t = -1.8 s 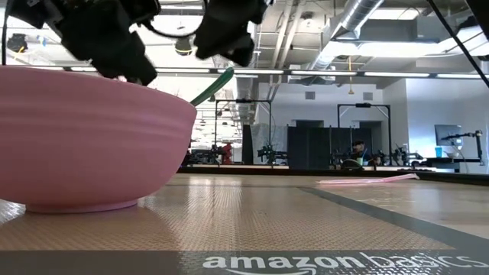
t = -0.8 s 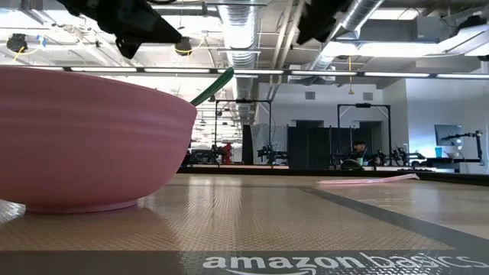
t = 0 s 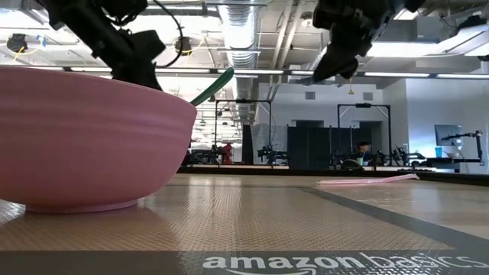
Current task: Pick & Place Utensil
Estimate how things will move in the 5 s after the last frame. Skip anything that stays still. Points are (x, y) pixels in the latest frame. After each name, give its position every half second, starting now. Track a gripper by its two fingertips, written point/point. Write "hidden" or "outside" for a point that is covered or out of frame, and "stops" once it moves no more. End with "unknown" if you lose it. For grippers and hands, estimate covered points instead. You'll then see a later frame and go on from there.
yellow sponge: hidden hidden hidden hidden hidden hidden (165, 102) (125, 91) (83, 99) hidden hidden
robot's left gripper: (165, 100)/(166, 100) (158, 111)/(158, 110) (147, 117)/(151, 116) (142, 132)/(147, 131) (145, 136)/(145, 135) (165, 116)/(165, 116) (175, 71)/(175, 70) (132, 64)/(132, 63) (79, 93)/(78, 93) (62, 123)/(61, 123) (52, 120)/(50, 116)
robot's right gripper: (314, 77)/(314, 81) (309, 75)/(309, 79) (309, 75)/(308, 79) (311, 80)/(310, 84) (309, 81)/(308, 85) (309, 81)/(308, 85) (308, 81)/(308, 85) (308, 80)/(308, 84) (303, 75)/(303, 79) stops

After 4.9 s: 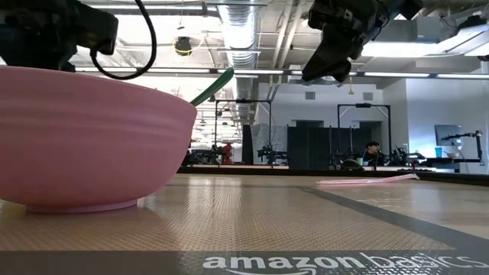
pink plastic knife: (368, 180) (368, 180) (368, 180) (368, 180) (368, 180) (368, 180) (368, 180) (368, 180) (373, 177) (342, 154) (320, 34)
robot's left gripper: (55, 120)/(53, 117) (58, 121)/(57, 118) (74, 96)/(74, 90) (87, 85)/(88, 79) (117, 76)/(115, 70) (129, 72)/(127, 66) (133, 69)/(131, 63) (137, 69)/(135, 64) (137, 70)/(136, 65) (149, 67)/(147, 62) (170, 61)/(170, 57)
robot's right gripper: (303, 75)/(303, 79) (303, 75)/(303, 79) (303, 75)/(303, 79) (303, 75)/(303, 79) (348, 107)/(347, 110) (365, 143)/(361, 143) (386, 185)/(384, 177) (387, 184)/(382, 179) (386, 184)/(386, 184) (353, 160)/(353, 160) (315, 28)/(315, 28)

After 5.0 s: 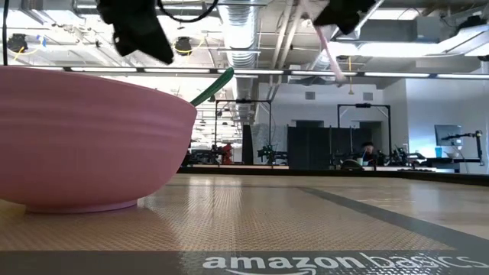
pink plastic knife: (320, 34) (290, 29) (260, 25) (245, 26) (243, 27) (235, 36) (198, 37) (123, 12) (108, 32) (118, 59) (116, 64)
robot's left gripper: (170, 61)/(170, 57) outside (243, 15)/(244, 11) (246, 16)/(247, 12) (246, 14)/(246, 14) (245, 18)/(245, 17) outside outside (117, 35)/(117, 35) (108, 74)/(108, 73) (111, 73)/(111, 66)
robot's right gripper: (315, 28)/(315, 28) (286, 43)/(286, 43) (244, 41)/(244, 41) (232, 41)/(232, 41) (232, 40)/(232, 40) (233, 40)/(234, 47) (236, 49)/(237, 59) stops

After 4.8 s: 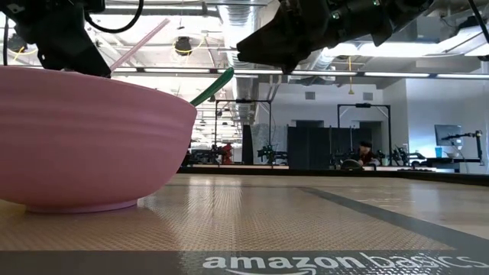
robot's left gripper: (108, 77)/(108, 73) (126, 31)/(125, 21) outside outside (145, 0)/outside outside (134, 22)/(134, 22) (131, 48)/(131, 47) (131, 53)/(131, 53) stops
robot's right gripper: (235, 49)/(236, 58) (237, 21)/(238, 33) outside outside (353, 19)/(353, 19) (379, 25)/(379, 25) (381, 51)/(381, 51) (385, 57)/(385, 57) (378, 71)/(378, 71) stops

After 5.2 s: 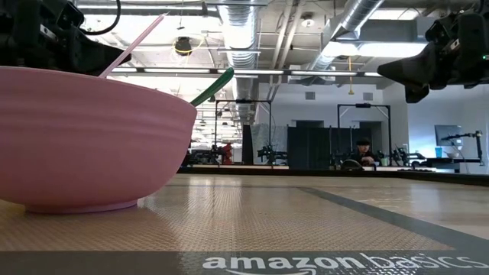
robot's left gripper: (129, 55)/(129, 55) (129, 55)/(129, 55) (129, 58)/(129, 57) (131, 72)/(131, 72) (132, 90)/(132, 89) (131, 102)/(131, 102) (132, 102)/(131, 102) (133, 76)/(132, 76) (130, 58)/(130, 58) (129, 50)/(129, 50) (129, 49)/(129, 49)

